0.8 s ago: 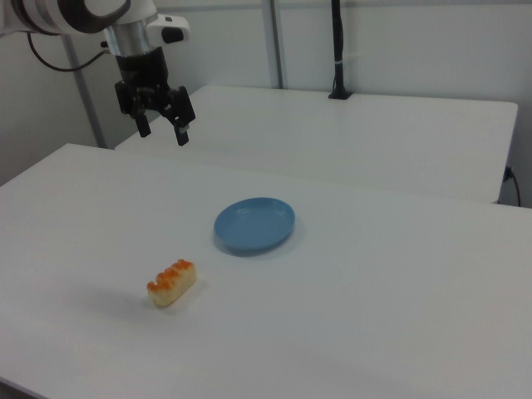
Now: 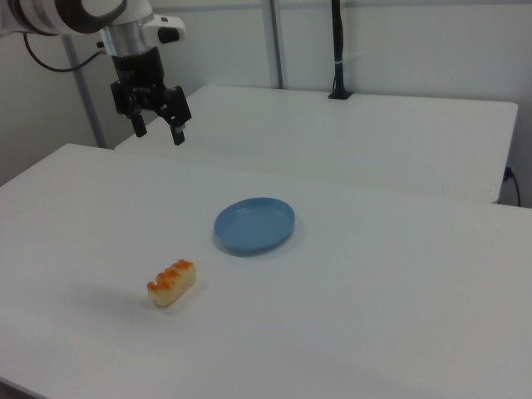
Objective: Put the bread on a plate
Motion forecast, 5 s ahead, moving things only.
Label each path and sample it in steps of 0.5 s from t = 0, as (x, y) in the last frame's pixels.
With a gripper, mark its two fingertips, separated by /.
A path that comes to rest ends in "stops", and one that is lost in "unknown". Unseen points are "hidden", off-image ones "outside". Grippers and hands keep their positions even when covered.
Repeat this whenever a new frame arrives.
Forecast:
gripper: (180, 142)/(146, 136) (175, 145)/(140, 139) (174, 152)/(139, 146) (171, 155)/(137, 148) (171, 156)/(136, 149) (160, 191)/(125, 184) (172, 235)/(140, 226) (194, 264)/(165, 257) (192, 273)/(163, 266) (183, 283)/(156, 277) (182, 292)/(167, 288)

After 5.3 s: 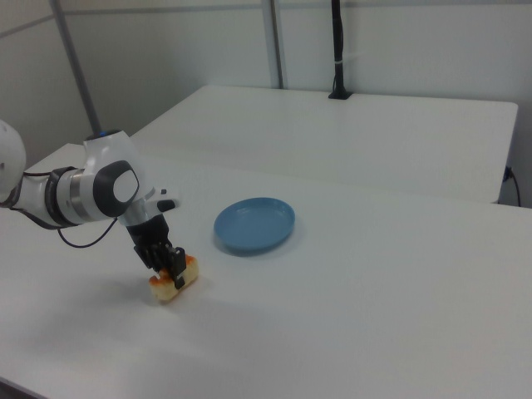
bread with orange top: (174, 278) (199, 245) (224, 213) (236, 206) (242, 214) (248, 222) stops
gripper: (182, 286)/(171, 284) (203, 227)/(193, 223) (230, 207)/(220, 203) (249, 213)/(240, 209) (253, 229)/(243, 225) (261, 227)/(240, 217) (258, 193)/(235, 183) (201, 132)/(170, 127) (162, 140)/(129, 137) (166, 145)/(131, 140) (172, 137)/(139, 131)

